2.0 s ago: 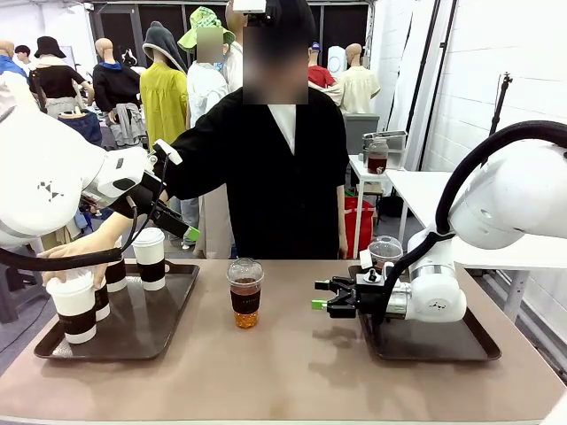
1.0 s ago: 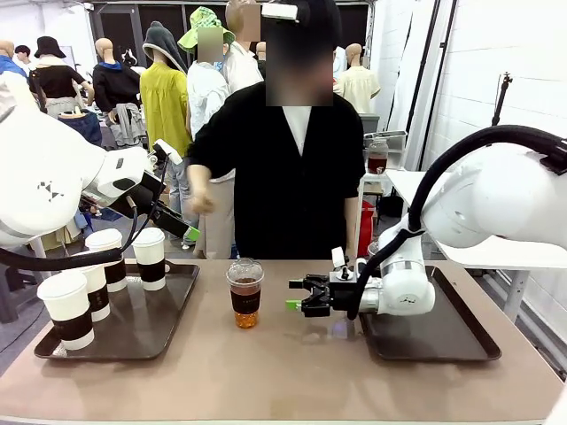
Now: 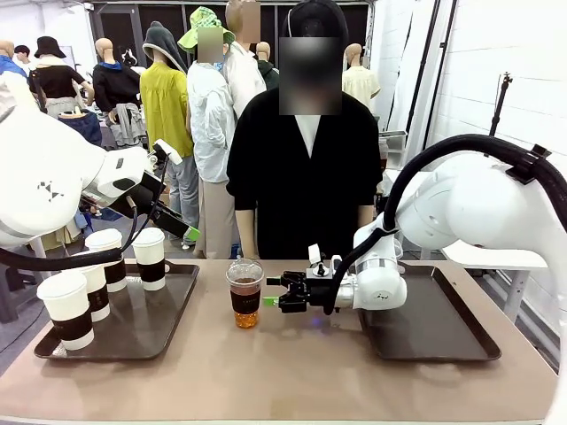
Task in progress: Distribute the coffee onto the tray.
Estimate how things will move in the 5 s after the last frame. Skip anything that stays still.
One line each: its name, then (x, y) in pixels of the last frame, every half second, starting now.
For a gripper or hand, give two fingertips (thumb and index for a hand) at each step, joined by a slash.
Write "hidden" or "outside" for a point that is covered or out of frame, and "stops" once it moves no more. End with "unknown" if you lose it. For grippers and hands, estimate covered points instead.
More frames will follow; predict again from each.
clear plastic cup of iced coffee: (245, 293) (245, 293) (245, 293) (245, 293) (243, 292) (242, 292) (241, 286) (244, 273) (263, 270) (286, 279) (290, 281)
hand on the left: (249, 272)/(252, 280) (248, 270)/(251, 279) (236, 267)/(236, 276) outside outside outside outside outside outside outside outside
robot's right gripper: (267, 282)/(265, 299) (262, 284)/(260, 301) (255, 287)/(254, 305) (246, 288)/(246, 305) (239, 288)/(239, 305) (235, 290)/(236, 304) (233, 288)/(233, 302) (236, 269)/(235, 280) (254, 269)/(254, 282) (279, 278)/(278, 290) (279, 280)/(279, 292)

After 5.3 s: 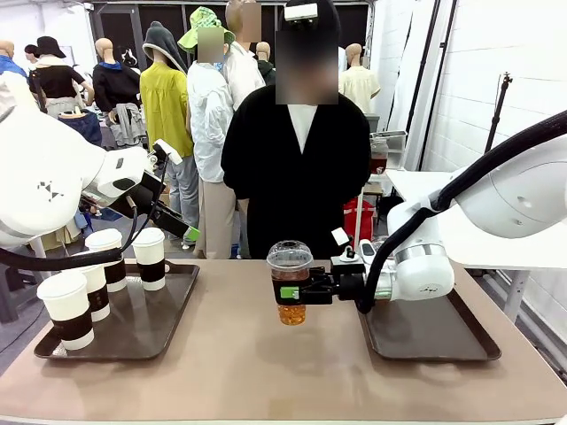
clear plastic cup of iced coffee: (291, 282) (318, 288) (346, 277) (366, 278) (381, 286) (387, 291) (392, 295) (397, 300) (399, 302) (401, 301) (404, 299)
robot's right gripper: (282, 281)/(282, 293) (308, 287)/(307, 299) (336, 277)/(334, 288) (358, 277)/(354, 288) (372, 284)/(367, 296) (384, 291)/(379, 304) (389, 294)/(383, 307) (389, 296)/(383, 309) (393, 297)/(386, 312) (398, 298)/(390, 312) (411, 298)/(402, 311)

